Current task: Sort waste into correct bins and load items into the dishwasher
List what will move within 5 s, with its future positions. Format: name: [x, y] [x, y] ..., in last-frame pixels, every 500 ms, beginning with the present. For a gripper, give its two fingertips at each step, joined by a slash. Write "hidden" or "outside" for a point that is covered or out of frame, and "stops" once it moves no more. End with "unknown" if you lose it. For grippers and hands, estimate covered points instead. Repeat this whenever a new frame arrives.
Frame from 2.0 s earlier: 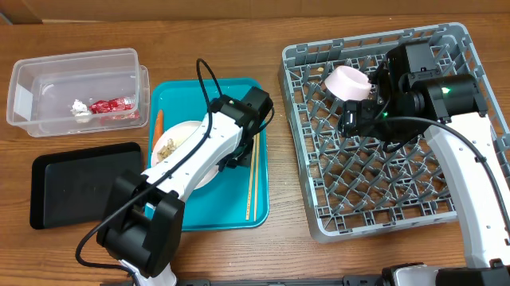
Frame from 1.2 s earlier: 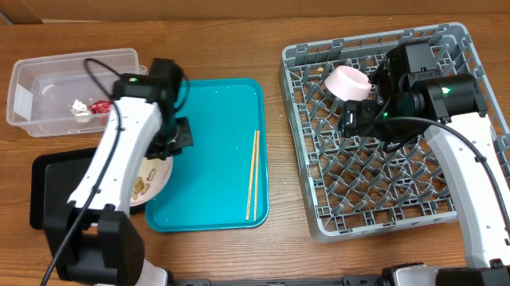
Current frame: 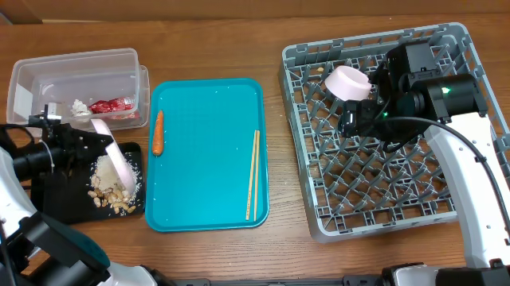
pale pink plate: [114, 156] [111, 150] [137, 145] [221, 138] [232, 156] [231, 156] [230, 156] [230, 158] [232, 151] [304, 86] [402, 50]
robot's left gripper: [112, 139]/[112, 139] [109, 136]/[109, 135] [135, 131]/[135, 131] [241, 137]/[241, 137] [259, 155]/[267, 155] [136, 137]/[150, 129] [104, 148]/[124, 135] stops
robot's right gripper: [340, 129]/[382, 133] [340, 128]/[382, 132] [340, 127]/[382, 131] [340, 127]/[381, 131] [340, 127]/[381, 131] [278, 135]/[315, 126] [250, 154]/[275, 148] [264, 158]/[267, 157] [267, 155]/[267, 155] [343, 80]/[343, 80] outside

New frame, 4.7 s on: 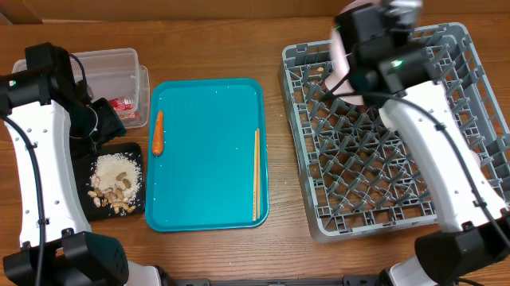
pale pink plate: [352, 48] [435, 52] [457, 69] [449, 74] [444, 77] [444, 77] [422, 82] [414, 86] stops
robot's right gripper: [417, 56]/[417, 56] [506, 69]/[506, 69] [469, 96]/[469, 96] [402, 95]/[430, 104] [389, 91]/[390, 92] outside [436, 79]/[436, 79] [436, 76]/[442, 80] [311, 118]/[325, 115] [242, 178]/[256, 173] [247, 185]/[260, 181]

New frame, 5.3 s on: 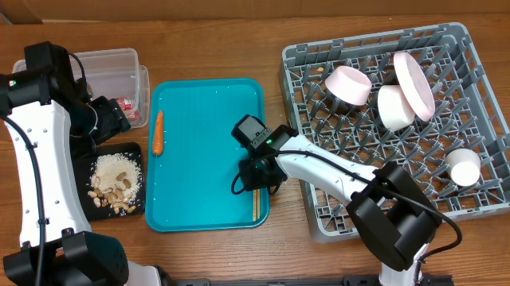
wooden chopstick: [255, 176] [255, 176] [256, 175] [259, 171] [263, 170] [265, 170] [265, 170] [263, 172] [260, 173] [257, 174] [283, 153]
wooden chopstick: [258, 174] [258, 174] [259, 173] [261, 170] [266, 168] stops
robot's right gripper: [246, 185]/[260, 182] [241, 190]/[254, 187] [240, 190]/[254, 187] [246, 184]/[260, 181] [250, 183]/[264, 182] [251, 190]/[266, 186] [248, 179]/[266, 170] [250, 185]/[268, 178] [248, 184]/[265, 179] [257, 181]/[258, 181] [277, 150]/[277, 150]

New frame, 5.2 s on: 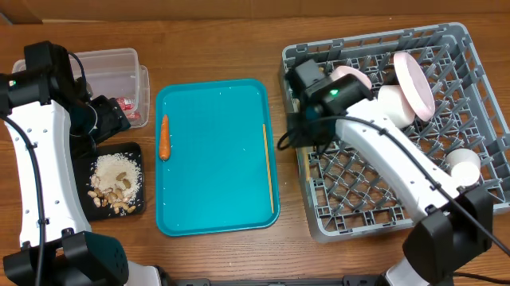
orange carrot: [164, 137] [164, 137] [164, 137] [164, 137] [165, 138] [167, 139] [167, 139] [167, 139] [167, 139] [167, 139] [144, 147]
wooden chopstick: [303, 135] [308, 139] [311, 160] stops
wooden chopstick: [269, 168] [269, 168] [269, 168] [269, 168] [267, 169] [265, 169] hidden hidden hidden [309, 160] [309, 160]
robot's left gripper: [98, 147]/[127, 129] [98, 147]/[127, 129] [98, 147]/[127, 129] [98, 147]/[127, 129] [98, 147]/[127, 129] [98, 147]/[127, 129] [98, 147]/[127, 129] [100, 147]/[128, 128] [153, 131]/[184, 121] [159, 143]/[187, 135] [170, 153]/[180, 150]
robot's right gripper: [304, 140]/[304, 140] [310, 156]/[325, 153] [259, 150]/[275, 145] [258, 168]/[273, 163] [256, 172]/[272, 168] [266, 172]/[267, 172] [315, 126]/[315, 126] [309, 152]/[324, 149] [326, 118]/[348, 117] [337, 120]/[358, 120] [337, 120]/[358, 120]

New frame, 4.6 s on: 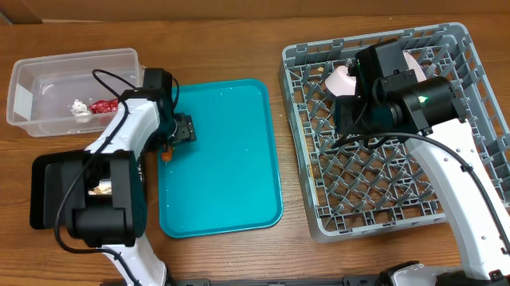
orange carrot: [167, 139] [139, 148] [111, 158] [90, 171] [96, 201] [99, 213] [99, 213] hidden hidden hidden hidden
robot's left gripper: [161, 146]/[188, 139] [170, 154]/[177, 152] [146, 154]/[154, 151] [90, 185]/[96, 179] [95, 195]/[108, 180] [138, 142]/[165, 130] [157, 181]/[157, 181] [113, 193]/[163, 186] [114, 199]/[164, 191] stops
robot's right gripper: [337, 120]/[358, 120] [337, 120]/[358, 120] [337, 121]/[358, 121] [337, 121]/[359, 121] [337, 122]/[359, 122] [300, 112]/[328, 109] [323, 138]/[338, 136] [346, 155]/[387, 152] [354, 165]/[398, 163] [355, 165]/[399, 163] [374, 159]/[418, 159]

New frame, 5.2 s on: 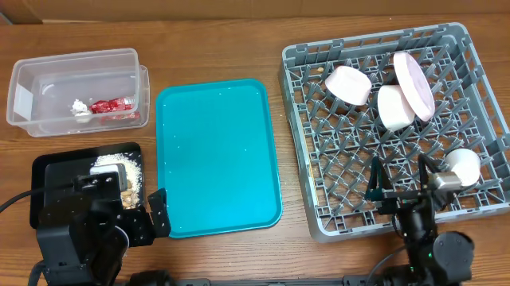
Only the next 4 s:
robot's left gripper: [114, 199]/[164, 192] [114, 199]/[164, 192] [114, 199]/[164, 192] [114, 199]/[164, 192] [113, 187]/[162, 181] [131, 163]/[176, 162] [141, 168]/[182, 168] stops
robot's right gripper: [375, 158]/[418, 157] [356, 166]/[397, 159] stops

